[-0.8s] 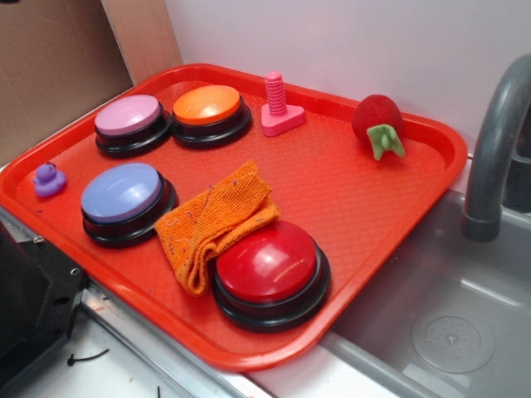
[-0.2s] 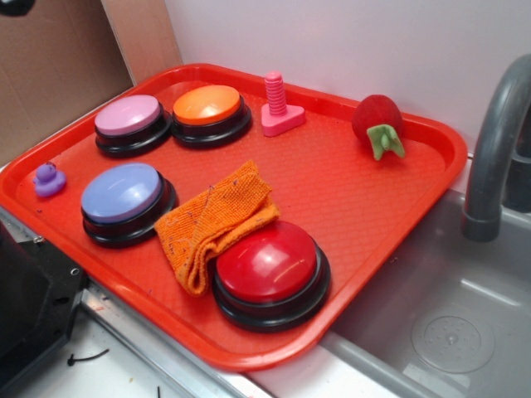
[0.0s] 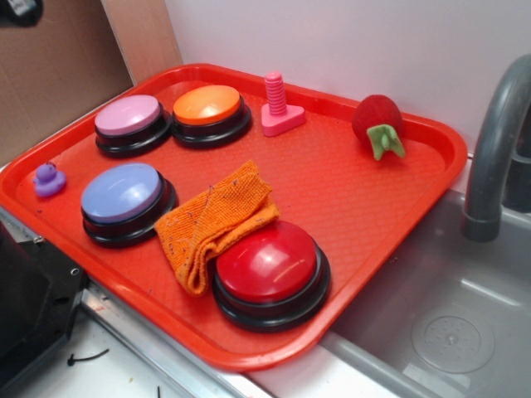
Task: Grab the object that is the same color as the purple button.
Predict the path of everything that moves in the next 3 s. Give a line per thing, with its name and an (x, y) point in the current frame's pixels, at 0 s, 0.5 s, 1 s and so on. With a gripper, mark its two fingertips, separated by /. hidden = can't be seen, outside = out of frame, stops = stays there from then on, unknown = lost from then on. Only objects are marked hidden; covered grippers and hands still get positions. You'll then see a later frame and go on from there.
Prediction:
robot's right gripper: outside/(35, 20) outside/(56, 90) outside/(58, 138) (8, 169)/(67, 165) (34, 182)/(89, 181) (47, 183)/(90, 182) (46, 166)/(87, 166)

